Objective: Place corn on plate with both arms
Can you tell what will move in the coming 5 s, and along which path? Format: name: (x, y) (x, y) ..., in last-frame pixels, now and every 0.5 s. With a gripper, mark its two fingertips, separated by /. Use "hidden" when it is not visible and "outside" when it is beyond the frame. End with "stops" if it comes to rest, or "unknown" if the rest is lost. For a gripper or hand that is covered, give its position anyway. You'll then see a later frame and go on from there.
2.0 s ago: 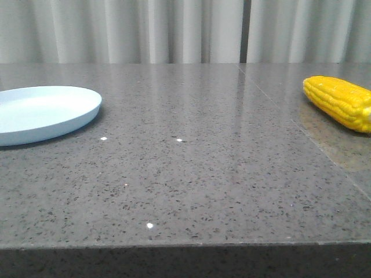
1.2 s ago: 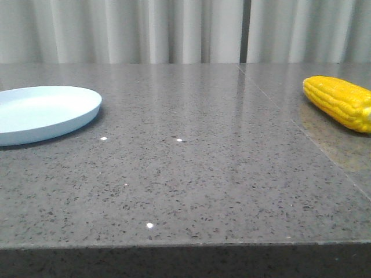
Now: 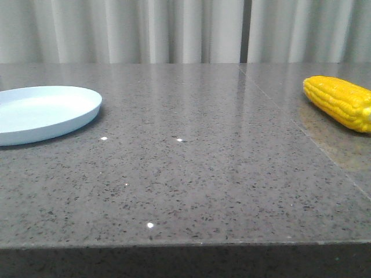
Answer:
light blue plate: (24, 115) (24, 115) (24, 115) (30, 111) (44, 104) (58, 96) (122, 70) (154, 119) (154, 123) stops
robot's left gripper: outside outside outside outside outside outside (57, 46)/(58, 46) (90, 98)/(91, 98) (42, 55)/(64, 52) outside outside

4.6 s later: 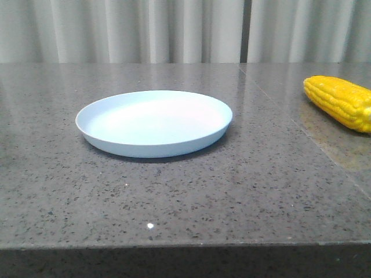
yellow corn cob: (342, 103) (342, 103) (342, 103) (342, 103) (334, 96) (295, 64) (256, 32) (187, 94) (165, 110) (153, 111) (153, 111)
robot's right gripper: outside outside outside outside (320, 95)/(361, 99) (329, 82)/(359, 85) (227, 25)/(260, 32) (159, 91)/(193, 96) (150, 94)/(195, 102) (225, 0)/(245, 6) outside

